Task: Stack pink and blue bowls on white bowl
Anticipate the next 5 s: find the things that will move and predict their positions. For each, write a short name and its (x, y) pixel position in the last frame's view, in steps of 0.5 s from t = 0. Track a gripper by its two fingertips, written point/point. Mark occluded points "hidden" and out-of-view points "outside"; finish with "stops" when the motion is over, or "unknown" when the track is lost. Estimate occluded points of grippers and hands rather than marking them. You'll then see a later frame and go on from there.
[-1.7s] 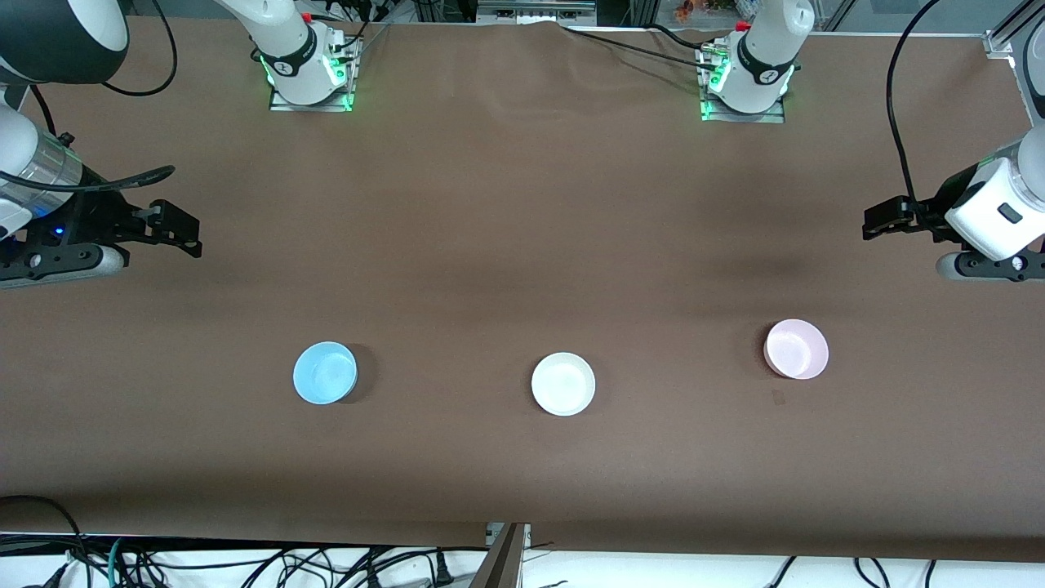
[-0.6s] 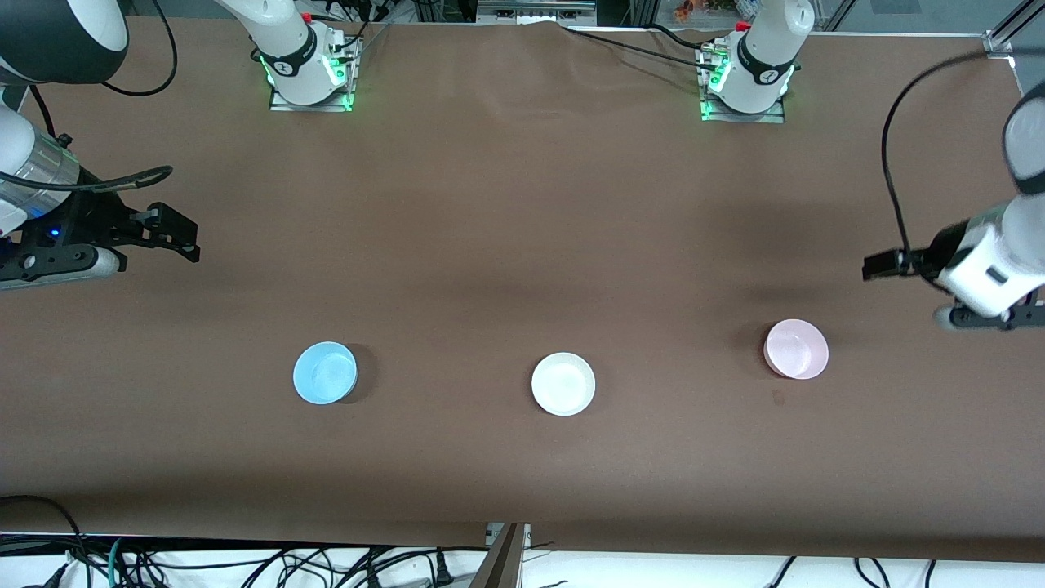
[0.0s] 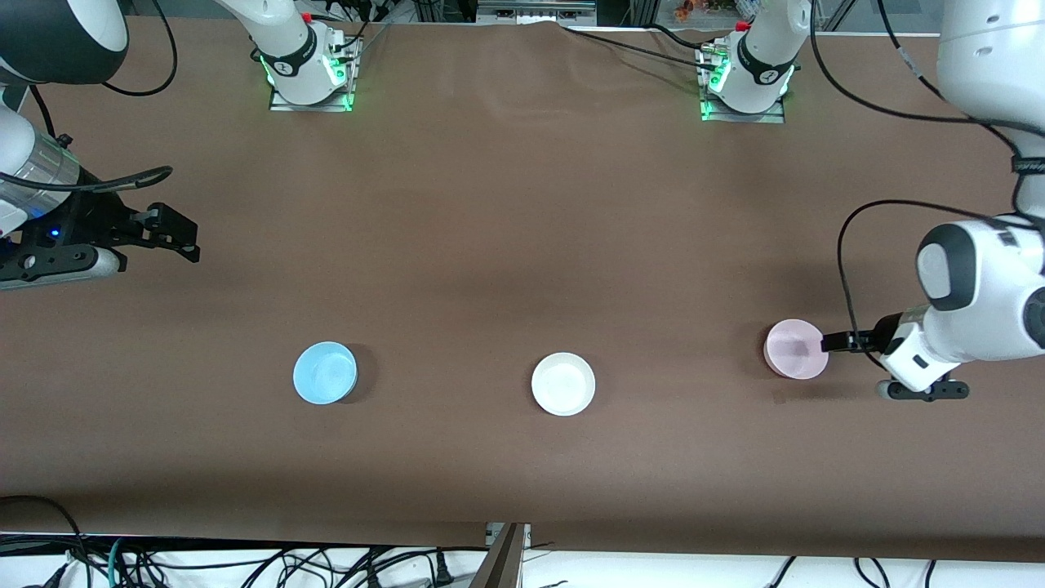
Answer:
pink bowl: (795, 348) (794, 348) (792, 348) (788, 354) (738, 361) (655, 363) (617, 365) (580, 368) (562, 370) stops
blue bowl: (325, 372) (325, 372) (325, 372) (325, 372) (325, 372) (325, 372) (325, 372) (325, 372) (326, 377) (339, 382) (367, 380)
robot's left gripper: (823, 347)/(868, 347) (801, 354)/(841, 355) (807, 354)/(828, 355) (817, 356)/(818, 356) (781, 366)/(782, 366) (677, 360)/(678, 360) (605, 364)/(607, 364) (588, 365)/(589, 365) (585, 363)/(586, 363) (590, 366)/(591, 366) (592, 372)/(593, 372)
robot's right gripper: (126, 266)/(194, 258) (125, 270)/(192, 262) (129, 274)/(196, 266) (129, 279)/(196, 271) (152, 294)/(214, 286) (164, 329)/(225, 322) (265, 375)/(311, 368) (288, 389)/(327, 382) (298, 388)/(303, 387) (307, 389)/(309, 389) (346, 382)/(348, 382)

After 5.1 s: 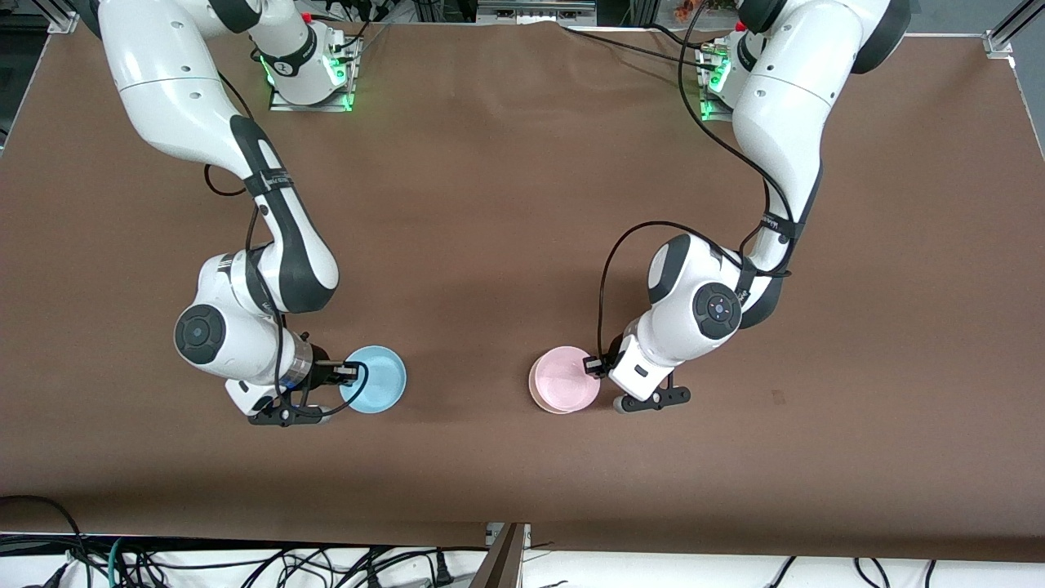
blue bowl: (372, 379) (368, 380) (368, 381) (416, 374) (519, 358) (558, 370) (563, 373) stops
robot's left gripper: (593, 373)/(594, 373) (595, 379)/(596, 378) (593, 380)/(615, 376) (714, 324)/(765, 319) (815, 251)/(876, 253) (835, 229)/(896, 234) stops
robot's right gripper: (345, 382)/(347, 382) (338, 384)/(340, 384) (338, 384)/(340, 384) (375, 377)/(377, 377) (495, 346)/(497, 347) (538, 365)/(539, 365) (541, 362)/(542, 363) (539, 366)/(540, 366) stops

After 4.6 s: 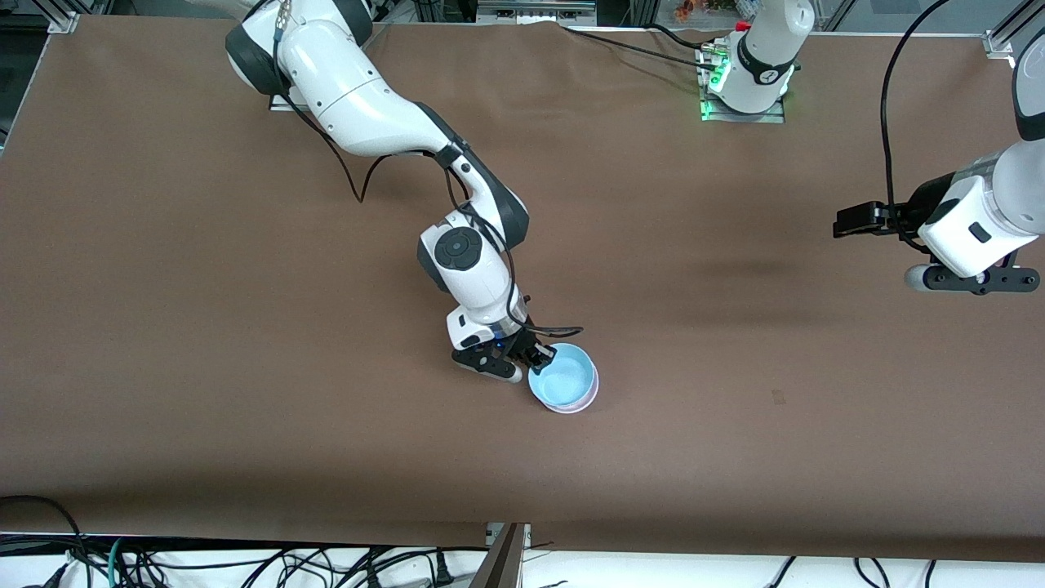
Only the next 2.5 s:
robot's right gripper: (536, 371)/(537, 371) (532, 369)/(534, 369) (532, 366)/(542, 368) (525, 364)/(551, 370) (466, 370)/(504, 376) (339, 351)/(395, 352)

